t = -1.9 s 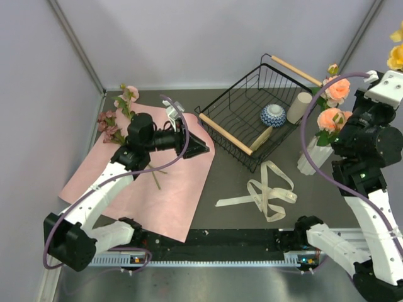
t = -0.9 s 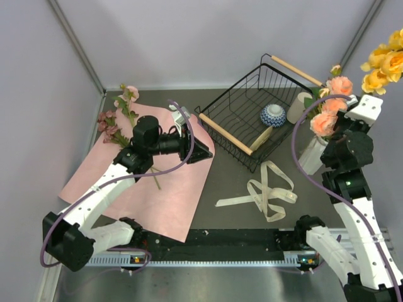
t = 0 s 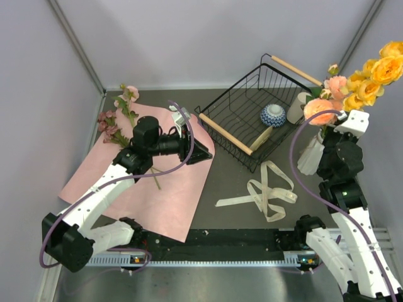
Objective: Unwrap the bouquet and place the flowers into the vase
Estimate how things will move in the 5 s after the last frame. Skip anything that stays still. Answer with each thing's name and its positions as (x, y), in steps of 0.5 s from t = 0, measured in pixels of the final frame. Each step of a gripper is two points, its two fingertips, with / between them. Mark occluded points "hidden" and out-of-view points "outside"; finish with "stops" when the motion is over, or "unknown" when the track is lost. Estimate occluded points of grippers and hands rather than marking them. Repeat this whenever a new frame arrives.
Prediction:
yellow rose stem: (364, 91) (364, 106) stops
mauve rose stem: (120, 137) (120, 137) (120, 137) (120, 137) (120, 137) (120, 137) (120, 137) (119, 137) (117, 138) (164, 76) (209, 87)
robot's left gripper: (208, 150)/(212, 155) (208, 150)/(212, 155) (208, 150)/(212, 155) (203, 144)/(208, 149) (165, 134)/(172, 133) (132, 140)/(137, 136) (130, 154)/(133, 150) (133, 157)/(136, 153) (134, 154)/(134, 154) (170, 114)/(170, 114) (204, 135)/(204, 135)
robot's right gripper: (343, 122)/(345, 122) (330, 125)/(348, 130) (333, 127)/(364, 138) (284, 157)/(306, 156) (224, 186)/(237, 175) (199, 181)/(214, 170) (213, 178)/(229, 167) (214, 179)/(230, 168) (214, 179)/(230, 168) (211, 169)/(228, 158) (213, 141)/(223, 136)

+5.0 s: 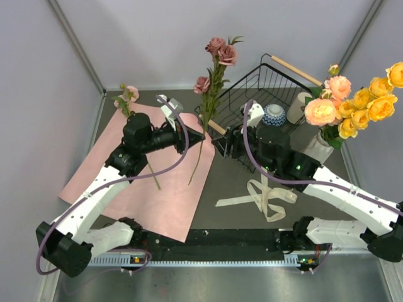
mauve rose stem: (213, 88) (221, 92) (224, 95) (238, 93) (274, 85) (339, 95) (381, 107) (388, 108) (394, 109) (396, 112) (394, 115)
robot's left gripper: (204, 136)/(204, 136) (208, 141)/(208, 141) (211, 144)/(211, 144) (212, 145)/(212, 145) (206, 140)/(214, 152) (202, 136)/(212, 151) stops
robot's right gripper: (213, 139)/(223, 135) (216, 127)/(222, 124) (211, 130)/(215, 128) (214, 129)/(215, 128) (229, 127)/(229, 127) (350, 113)/(350, 113) (338, 123)/(338, 123) (374, 131)/(374, 131) (385, 118)/(385, 118) outside (389, 114)/(389, 114)

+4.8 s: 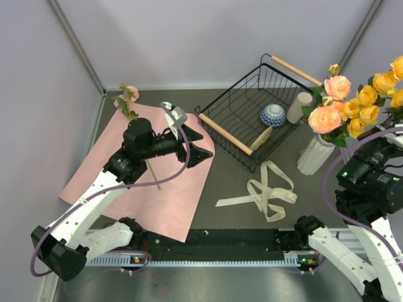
mauve rose stem: (394, 115) (394, 116) (394, 116) (394, 115) (390, 109) (386, 102) (389, 102) (394, 105) (389, 100) (376, 78) (372, 76)
robot's right gripper: (397, 115)/(397, 115) (373, 117)/(373, 117) (398, 119)/(398, 119) (388, 115)/(388, 115) (378, 115)/(378, 115) (376, 116)/(376, 116) (395, 113)/(395, 113) (400, 116)/(400, 116) (379, 116)/(379, 116) (362, 104)/(362, 104) (357, 99)/(357, 99)

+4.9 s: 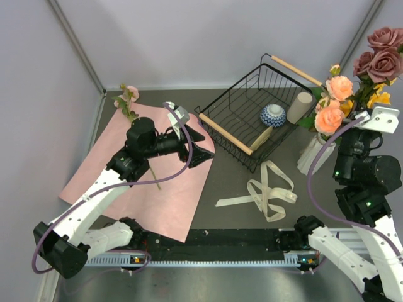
mauve rose stem: (373, 76) (364, 75) (355, 75) (344, 78) (338, 89) (348, 100) (349, 108) (347, 118) (348, 118) (345, 118) (349, 123)
robot's right gripper: (359, 99)/(359, 99) (343, 103)/(343, 103) (343, 105)/(343, 105) (350, 97)/(350, 97) (337, 108)/(337, 108) (343, 122)/(343, 122) (336, 128)/(336, 128) (333, 134)/(333, 134) (333, 134)/(333, 134) (319, 134)/(345, 143) (309, 146)/(337, 152)

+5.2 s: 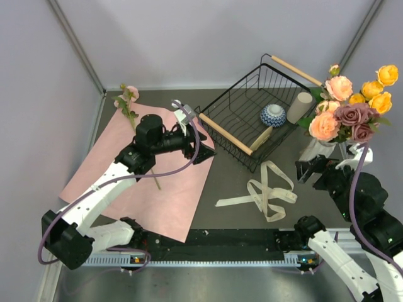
light pink rose stem: (133, 120) (133, 120) (133, 120) (133, 120) (133, 120) (137, 108) (171, 82) (219, 70) (221, 69) (223, 68) (230, 72)
robot's left gripper: (207, 138)/(217, 151) (188, 129)/(205, 136) (135, 136)/(152, 128) (131, 137)/(144, 130) (132, 144)/(140, 141) (137, 139)/(137, 139) (162, 111)/(162, 111) (210, 128)/(210, 128) (216, 133)/(216, 133) stops
robot's right gripper: (298, 160)/(323, 163) (268, 179)/(287, 175) (251, 180)/(265, 171) (248, 177)/(261, 167) (246, 175)/(260, 166) (246, 175)/(260, 166) (234, 164)/(248, 156) (223, 129)/(237, 122) (223, 109)/(231, 106) (220, 108)/(227, 105) (218, 112)/(226, 107)

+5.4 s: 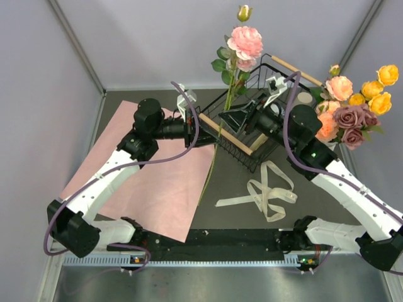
mauve rose stem: (351, 126) (351, 126) (351, 126) (351, 126) (351, 126) (349, 129) (349, 130) (351, 130) (363, 134) (370, 136) (369, 135)
light pink rose stem: (235, 74) (273, 65) (371, 105) (390, 83) (393, 84) (395, 77) (381, 45) (343, 44) (336, 61) (331, 75) (330, 82)
robot's left gripper: (220, 139)/(220, 139) (215, 133)/(220, 143) (208, 127)/(216, 139) (209, 127)/(216, 139) (209, 128)/(216, 140) (210, 129)/(216, 141) stops
robot's right gripper: (219, 112)/(225, 108) (240, 105)/(240, 105) outside outside outside outside (370, 59)/(370, 59) (338, 72)/(338, 72) (342, 92)/(343, 92) (328, 97)/(328, 97) (336, 107)/(336, 107)

